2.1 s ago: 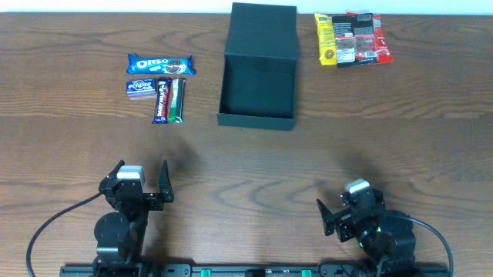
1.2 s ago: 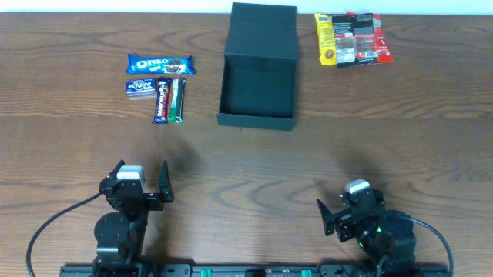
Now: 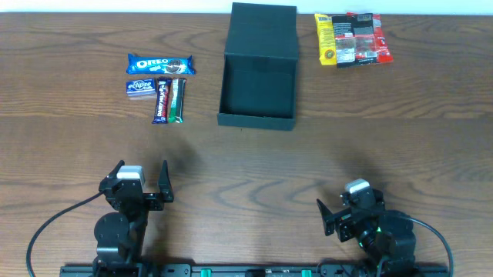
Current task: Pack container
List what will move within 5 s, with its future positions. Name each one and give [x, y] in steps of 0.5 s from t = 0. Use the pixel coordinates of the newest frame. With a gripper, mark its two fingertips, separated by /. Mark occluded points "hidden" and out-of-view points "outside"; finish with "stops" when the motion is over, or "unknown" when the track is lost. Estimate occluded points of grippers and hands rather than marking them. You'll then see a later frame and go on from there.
dark green box with hinged lid: [259, 67] [259, 67] [259, 67] [259, 67] [259, 67] [257, 77] [258, 93] [258, 102] [260, 105] stops
robot's right gripper: [320, 201]/[355, 186] [310, 190]/[334, 187] [302, 178]/[325, 172] [285, 110]/[322, 109] [279, 92]/[306, 90] [295, 99]/[295, 99] [295, 124]/[295, 124] [299, 139]/[299, 139] [279, 137]/[313, 138] [277, 84]/[317, 79] [326, 64]/[367, 63]

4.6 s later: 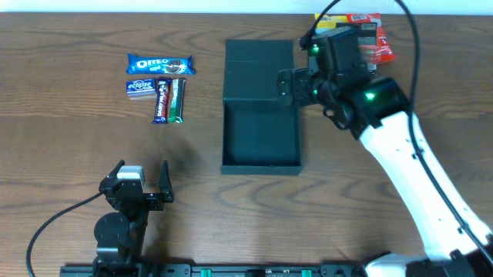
black snack bag: [357, 48] [356, 50] [357, 52] [360, 54] [364, 56] [364, 57] [364, 57] [365, 57] [367, 59] [367, 62] [359, 53]
robot's right gripper: [280, 81]/[321, 75] [330, 60]/[370, 59] [340, 37]/[374, 37] [346, 46]/[356, 46] [351, 52]/[351, 52] [375, 2]/[375, 2] [363, 31]/[399, 34] [353, 54]/[385, 56] [358, 59]/[376, 61] [367, 65]/[367, 65] [356, 57]/[356, 57]

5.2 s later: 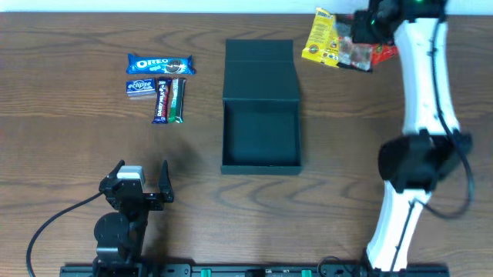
black snack bag: [355, 46] [359, 51] [359, 51] [357, 50] [356, 48] [362, 28] [354, 13] [305, 59] [258, 108] [246, 126] [247, 134]
robot's right gripper: [362, 31]/[362, 31] [360, 13]/[369, 13] [340, 47]/[374, 50] [345, 56]/[377, 60] [355, 57]/[361, 58] [364, 50]/[364, 50] [368, 4]/[368, 4] [277, 71]/[277, 71] [254, 117]/[254, 117] [251, 130]/[251, 130] [241, 137]/[257, 136]

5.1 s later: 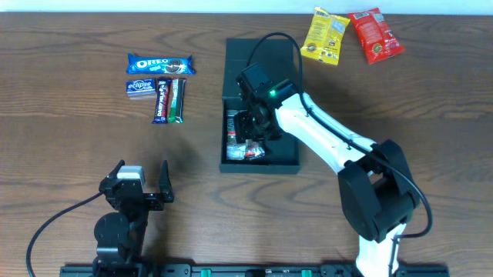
yellow snack bag: [324, 36] [324, 36] [324, 36] [324, 36] [324, 36] [324, 36] [324, 36] [324, 36] [329, 31] [335, 25] [340, 18]
robot's right gripper: [237, 138]/[260, 136] [250, 132]/[250, 132] [256, 151]/[256, 151] [254, 140]/[254, 140] [299, 46]/[338, 46] [314, 18]/[349, 17] [316, 31]/[347, 34] [313, 39]/[341, 42] [322, 40]/[331, 41] [327, 41]/[327, 41] [344, 22]/[344, 22]

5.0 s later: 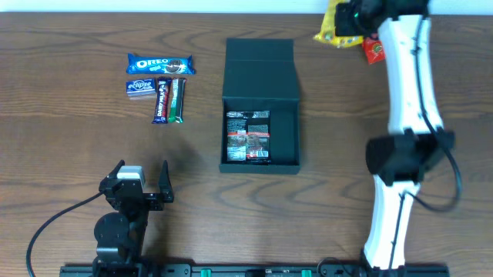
yellow snack bag: [340, 18] [343, 52] [277, 127] [276, 136] [276, 140] [277, 140] [277, 140] [277, 139] [278, 139] [280, 138] [282, 138]
robot's right gripper: [344, 22]/[344, 22] [337, 72]/[337, 72] [280, 134]/[280, 134] [278, 142]/[278, 142] [259, 140]/[288, 135] [275, 132]/[275, 132] [276, 150]/[276, 150] [274, 133]/[274, 133] [279, 132]/[279, 132] [287, 136]/[287, 136] [276, 99]/[276, 99]

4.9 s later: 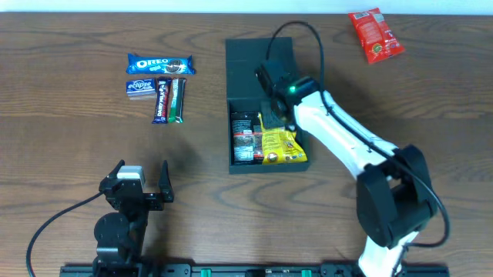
red snack bag: [376, 35] [376, 35] [376, 35] [376, 35] [376, 35] [375, 35] [375, 32] [375, 30] hidden [340, 51] [261, 109]
robot's right gripper: [279, 116]/[279, 116] [354, 39]/[354, 39] [382, 21]/[382, 21] [366, 18]/[397, 19] [370, 33]/[404, 34] [362, 40]/[393, 41] [374, 41]/[379, 41] [373, 46]/[375, 46] [374, 5]/[377, 5] [340, 80]/[343, 80] [266, 128]/[268, 129]

